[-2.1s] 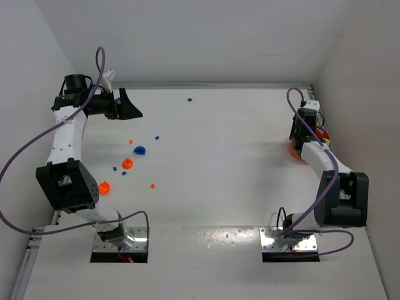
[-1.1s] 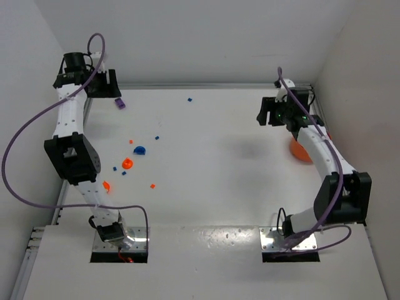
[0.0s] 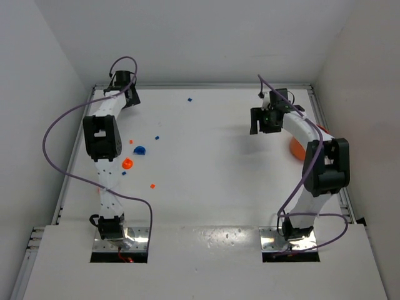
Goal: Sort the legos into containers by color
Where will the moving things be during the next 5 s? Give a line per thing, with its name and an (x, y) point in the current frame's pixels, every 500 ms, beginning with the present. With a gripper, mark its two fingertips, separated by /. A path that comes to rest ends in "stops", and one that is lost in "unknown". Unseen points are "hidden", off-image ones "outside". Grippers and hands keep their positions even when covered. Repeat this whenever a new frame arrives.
purple lego brick: hidden hidden hidden hidden (164, 96) (192, 135) (197, 137) (199, 138) (210, 136) (236, 131) (296, 128)
robot's left gripper: (116, 109)/(133, 104) (117, 108)/(132, 103) (111, 108)/(124, 103) (120, 105)/(126, 104) (152, 95)/(156, 99) (186, 136)/(189, 143) (193, 135)/(195, 142) (197, 136)/(199, 143) (196, 135)/(198, 143) (181, 119)/(196, 134) (164, 107)/(185, 116)
robot's right gripper: (251, 133)/(265, 132) (250, 132)/(264, 131) (246, 133)/(260, 132) (244, 134)/(258, 132) (233, 136)/(244, 133) (218, 128)/(222, 131) (206, 132)/(210, 135) (200, 132)/(204, 134) (201, 134)/(201, 134) (236, 127)/(238, 127) (302, 126)/(305, 126)

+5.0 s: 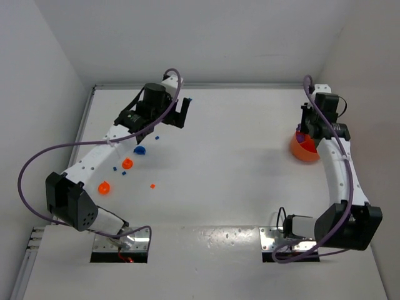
robot's left gripper: (164, 107)/(185, 116) (161, 110)/(182, 116) (157, 112)/(178, 117) (155, 114)/(176, 118) (134, 115)/(154, 119) (113, 148)/(129, 153) (131, 147)/(138, 154) (135, 140)/(137, 150) (141, 140)/(142, 156) (144, 147)/(144, 158) (144, 149)/(144, 156)
robot's right gripper: (306, 125)/(309, 125) (315, 123)/(319, 123) (309, 123)/(312, 123) (299, 126)/(309, 125) (282, 112)/(300, 109) (262, 136)/(278, 132) (257, 139)/(272, 135) (256, 140)/(271, 136) (255, 141)/(270, 138) (255, 141)/(269, 138) (231, 149)/(241, 148)

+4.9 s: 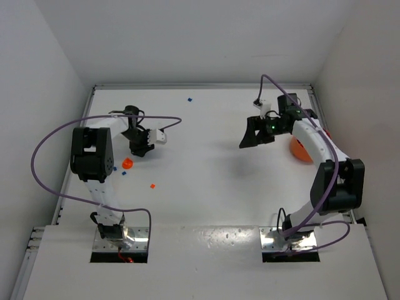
blue arch-shaped lego: hidden hidden (189, 142) (199, 165) (215, 191) (218, 196) (219, 196) (219, 196) (220, 196) (223, 192) (260, 164)
robot's left gripper: (144, 150)/(144, 156) (159, 141)/(160, 148) (190, 139)/(191, 147) (199, 143)/(199, 147) (179, 143)/(183, 155) (163, 133)/(173, 145) (161, 131)/(172, 145) (159, 132)/(172, 147) (158, 132)/(170, 146) (157, 130)/(170, 144) (158, 128)/(173, 138)
robot's right gripper: (240, 146)/(251, 143) (220, 147)/(227, 152) (205, 140)/(209, 148) (195, 139)/(200, 149) (206, 160)/(215, 161) (222, 186)/(230, 178) (223, 199)/(229, 191) (218, 195)/(225, 188) (219, 196)/(224, 191) (221, 191)/(223, 190) (259, 162)/(262, 160)

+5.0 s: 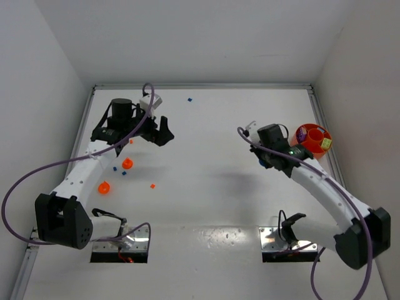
blue arch-shaped lego: (263, 162) hidden hidden hidden hidden (311, 151) stops
robot's left gripper: (158, 126)/(174, 136) (154, 120)/(173, 126) (153, 116)/(172, 121) (152, 117)/(172, 122) (153, 117)/(172, 122) (162, 107)/(179, 111) (188, 100)/(200, 106) (180, 102)/(186, 105) (186, 97)/(186, 97) (190, 94)/(190, 94) (191, 98)/(191, 98)
robot's right gripper: (265, 158)/(267, 156) (299, 150)/(302, 149) (316, 144)/(319, 143) (313, 142)/(316, 141) (311, 145)/(316, 143) (309, 127)/(316, 125) (299, 137)/(305, 136) (297, 135)/(302, 135) (295, 136)/(300, 136) (292, 137)/(297, 137) (290, 139)/(295, 139)

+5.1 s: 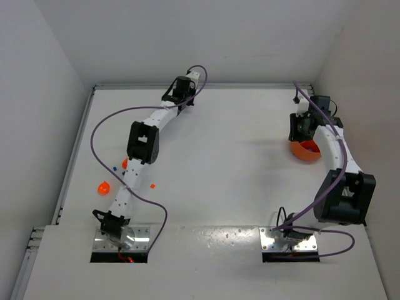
small blue square lego: hidden hidden hidden (188, 98) (188, 98) (189, 98) (193, 102) (207, 123) (219, 161) (217, 178) (217, 178)
robot's left gripper: (191, 98)/(191, 98) (192, 105)/(192, 105) (193, 112)/(194, 112) (193, 90)/(196, 89) (178, 90)/(179, 87) (183, 94)/(184, 92) (194, 98)/(194, 97) (208, 116)/(209, 116) (225, 162)/(225, 162) (219, 153)/(225, 151) (153, 72)/(168, 68)
robot's right gripper: (290, 138)/(295, 138) (290, 136)/(294, 136) (289, 135)/(293, 135) (288, 136)/(291, 136) (281, 147)/(285, 146) (278, 148)/(282, 147) (278, 148)/(282, 147) (276, 147)/(280, 147) (274, 146)/(277, 146) (270, 151)/(278, 149) (248, 162)/(255, 153)

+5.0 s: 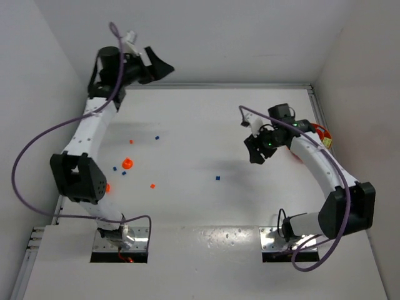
robot's left gripper: (160, 72)/(175, 69) (118, 103)/(133, 96) (116, 108)/(131, 100) (115, 109)/(129, 100) (116, 110)/(129, 101) (117, 107)/(130, 98) (138, 105)/(153, 99) (149, 102)/(165, 98) (150, 96)/(165, 92) stops
robot's right gripper: (251, 161)/(258, 152) (228, 178)/(233, 167) (218, 182)/(222, 171) (216, 180)/(219, 174) (217, 179)/(218, 177) (218, 177)/(219, 175) (252, 161)/(254, 159) (299, 138)/(302, 137) (309, 142)/(311, 141) (310, 142)/(314, 141) (309, 140)/(313, 139)

